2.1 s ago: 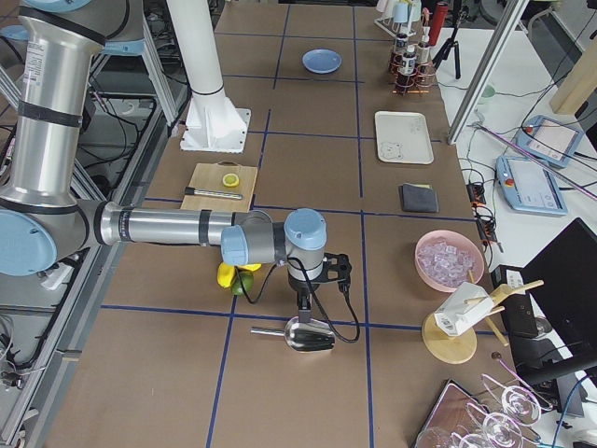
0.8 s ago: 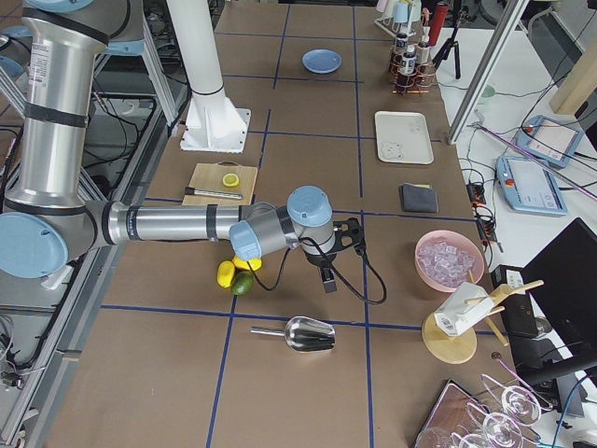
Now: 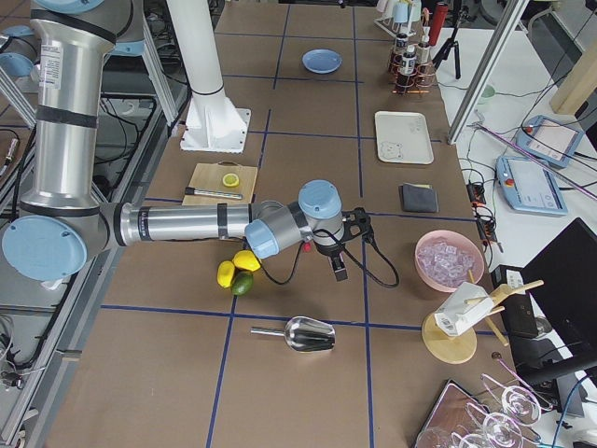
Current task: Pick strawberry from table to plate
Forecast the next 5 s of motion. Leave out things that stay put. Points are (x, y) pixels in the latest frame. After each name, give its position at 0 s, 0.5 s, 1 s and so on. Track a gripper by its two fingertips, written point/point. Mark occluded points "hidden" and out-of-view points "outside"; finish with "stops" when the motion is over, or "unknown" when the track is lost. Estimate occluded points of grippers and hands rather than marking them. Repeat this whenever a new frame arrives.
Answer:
blue plate: (322, 61) (322, 61) (322, 61) (323, 61) (325, 61) (327, 62) (331, 84) (328, 99) (323, 114) (318, 128) (316, 132)
left gripper (near arm): (341, 280)/(340, 274) (341, 280)/(340, 274) (341, 280)/(340, 274) (341, 280)/(340, 274) (341, 280)/(340, 274) (341, 280)/(340, 274) (340, 281)/(339, 275) (340, 281)/(339, 275) (340, 281)/(339, 275) (340, 281)/(339, 275) (349, 264)/(348, 258)
right gripper (far arm): (342, 7)/(344, 6) (336, 25)/(337, 23) (330, 43)/(330, 40) (328, 52)/(328, 48) (330, 52)/(330, 48) (333, 51)/(333, 48) (337, 73)/(337, 69) (334, 83)/(336, 79) (330, 92)/(334, 86) (326, 100)/(333, 93) (340, 60)/(349, 51)

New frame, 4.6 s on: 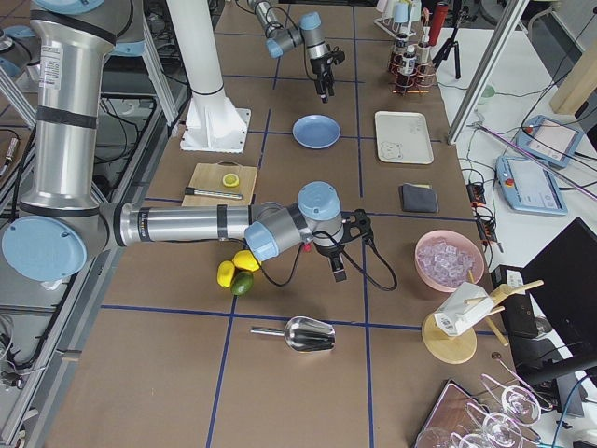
red strawberry: (306, 246) (306, 246) (306, 246) (306, 246) (306, 246) (306, 246) (306, 246) (304, 235) (311, 188) (319, 140) (318, 130)
left gripper (near arm): (340, 281)/(340, 275) (352, 258)/(351, 252) (348, 247)/(346, 242) (333, 246)/(332, 240) (318, 244)/(317, 238) (311, 248)/(310, 241) (308, 255)/(307, 246) (305, 243)/(304, 235) (312, 194)/(311, 188) (320, 145)/(318, 140) (318, 134)/(316, 129)
right gripper (far arm): (325, 103)/(332, 95) (346, 44)/(355, 35) outside outside outside outside outside outside outside outside outside

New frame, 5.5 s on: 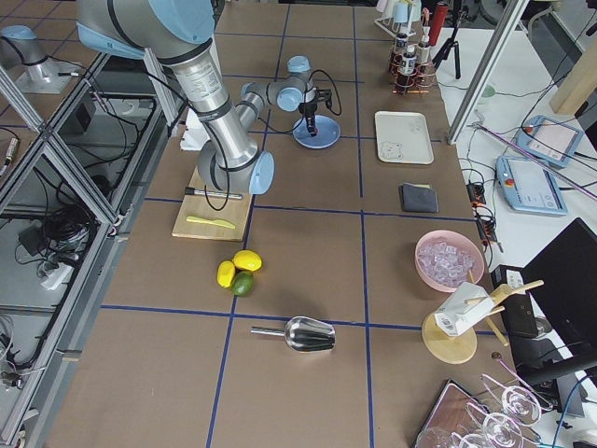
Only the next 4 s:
left gripper (near arm): (313, 136)/(312, 131) (315, 137)/(312, 131) (326, 151)/(325, 145) (345, 173)/(348, 167) (364, 195)/(370, 189) (355, 249)/(360, 243) (338, 312)/(341, 306) (327, 357)/(327, 351) (327, 353)/(327, 346)

